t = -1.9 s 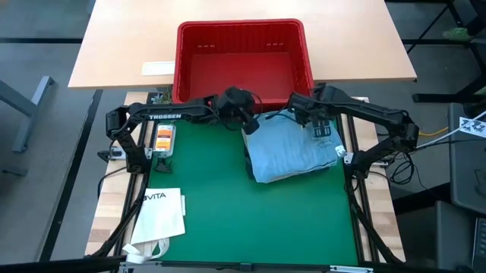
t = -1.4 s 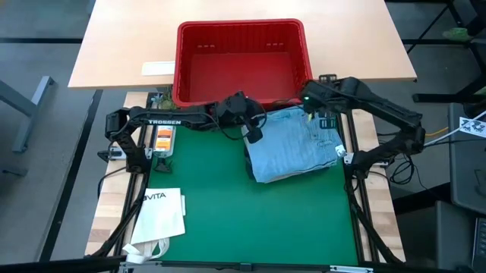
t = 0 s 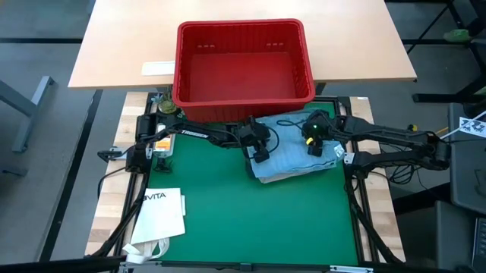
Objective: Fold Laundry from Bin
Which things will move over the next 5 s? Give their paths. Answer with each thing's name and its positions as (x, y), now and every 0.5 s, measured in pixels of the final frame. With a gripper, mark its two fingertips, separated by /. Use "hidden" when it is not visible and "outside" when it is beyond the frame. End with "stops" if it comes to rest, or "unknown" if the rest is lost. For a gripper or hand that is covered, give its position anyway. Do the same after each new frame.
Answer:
left gripper: (261, 153)/(256, 152) (261, 149)/(256, 148) (261, 148)/(256, 147) (261, 149)/(256, 148) (260, 147)/(255, 145) (256, 145)/(251, 144) (255, 146)/(250, 144) (256, 153)/(251, 151) (258, 165)/(253, 164) (259, 174)/(253, 172) (258, 174)/(253, 172)

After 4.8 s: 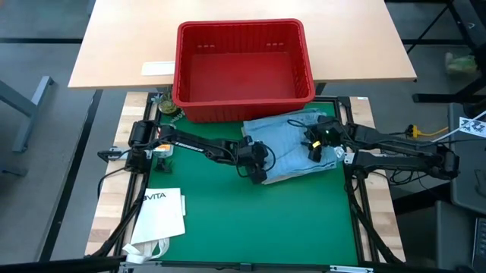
left gripper: (258, 174)/(253, 173) (258, 172)/(253, 171) (263, 177)/(257, 175) (265, 181)/(259, 179) (262, 181)/(257, 179) (257, 177)/(252, 173) (252, 174)/(247, 167) (249, 173)/(245, 163) (250, 174)/(245, 160) (254, 174)/(249, 160) (256, 174)/(251, 160)
right gripper: (303, 143)/(311, 154) (313, 139)/(322, 149) (315, 154)/(324, 162) (315, 162)/(320, 169) (313, 163)/(318, 170) (319, 158)/(324, 164) (326, 152)/(330, 159) (331, 147)/(335, 154) (334, 142)/(338, 149) stops

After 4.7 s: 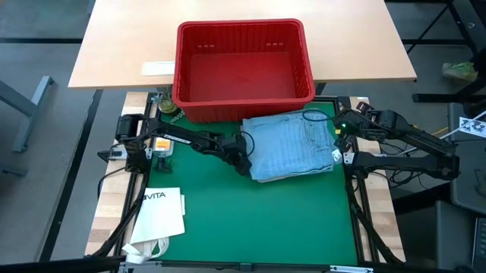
folded light blue denim shorts: (289, 144) (289, 144) (289, 144) (289, 144) (289, 144) (289, 145) (289, 145) (286, 146) (278, 150) (268, 154) (265, 155)
folded beige garment: (286, 148) (286, 148) (286, 148) (286, 148) (286, 148) (287, 148) (287, 148) (284, 149) (276, 152) (266, 156) (263, 157)
left gripper: (255, 174)/(251, 160) (256, 174)/(251, 160) (256, 174)/(251, 160) (256, 174)/(251, 161) (256, 173)/(252, 164) (256, 171)/(254, 167) (257, 170)/(255, 168) (251, 169)/(249, 166) (241, 169)/(239, 166) (231, 170)/(230, 168) (229, 171)/(228, 169)
right gripper: (334, 142)/(338, 149) (334, 142)/(338, 149) (334, 142)/(338, 149) (334, 142)/(338, 149) (334, 142)/(338, 149) (334, 142)/(338, 149) (334, 142)/(338, 149) (334, 142)/(338, 149) (328, 146)/(332, 155) (317, 153)/(322, 164) (308, 155)/(312, 166)

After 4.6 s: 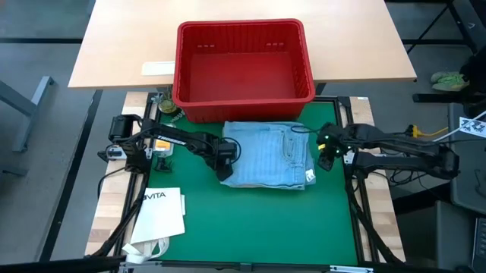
folded light blue denim shorts: (267, 155) (265, 155) (263, 155) (259, 156) (257, 157) (256, 157) (254, 157) (252, 156) stops
folded beige garment: (264, 156) (263, 157) (261, 157) (257, 159) (256, 159) (254, 160) (253, 160) stops
right gripper: (315, 155)/(320, 165) (306, 155)/(310, 166) (298, 155)/(301, 166) (292, 156)/(295, 167) (289, 158)/(292, 167) (288, 159)/(290, 165) (286, 160)/(287, 163) (284, 157)/(285, 160) (282, 154)/(283, 158) stops

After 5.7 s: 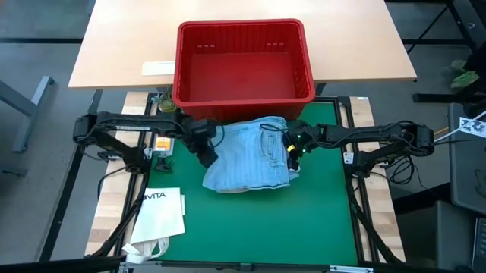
left gripper: (215, 165)/(212, 155) (214, 167)/(212, 155) (216, 167)/(215, 155) (217, 165)/(216, 153) (218, 164)/(218, 153) (220, 164)/(219, 152) (224, 164)/(224, 155) (226, 163)/(225, 158) stops
right gripper: (282, 155)/(283, 159) (282, 155)/(283, 159) (282, 155)/(283, 159) (282, 155)/(283, 159) (282, 155)/(283, 159) (282, 155)/(283, 159) (283, 155)/(283, 159) (283, 155)/(283, 159) (284, 156)/(285, 160) (289, 160)/(292, 168) (290, 160)/(293, 171)

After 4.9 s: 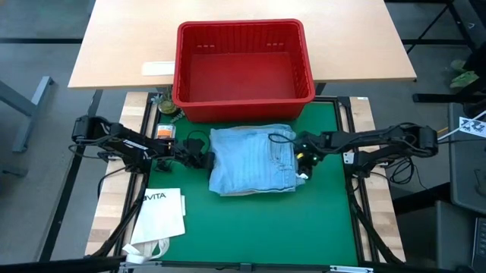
folded light blue denim shorts: (253, 159) (252, 159) (250, 158) (248, 157) (247, 155) (248, 151) (249, 147) (250, 141) (250, 128) (250, 117) (251, 111)
folded beige garment: (251, 161) (250, 161) (249, 161) (247, 161) (246, 159) (247, 156) (248, 153) (248, 148) (249, 135) (249, 125) (250, 119)
left gripper: (226, 163)/(226, 161) (226, 163)/(226, 161) (226, 164)/(226, 162) (226, 164)/(226, 162) (226, 160)/(226, 158) (225, 156)/(225, 154) (224, 152)/(224, 150) (223, 146)/(223, 144) (223, 134)/(223, 132) (221, 125)/(221, 122) (219, 118)/(219, 116)
right gripper: (292, 161)/(295, 171) (285, 158)/(288, 167) (282, 158)/(283, 163) (279, 155)/(280, 158) (277, 150)/(278, 153) (278, 145)/(279, 148) (279, 141)/(280, 144) (280, 134)/(281, 137) (280, 120)/(281, 123) (282, 110)/(283, 113) (285, 104)/(286, 107)

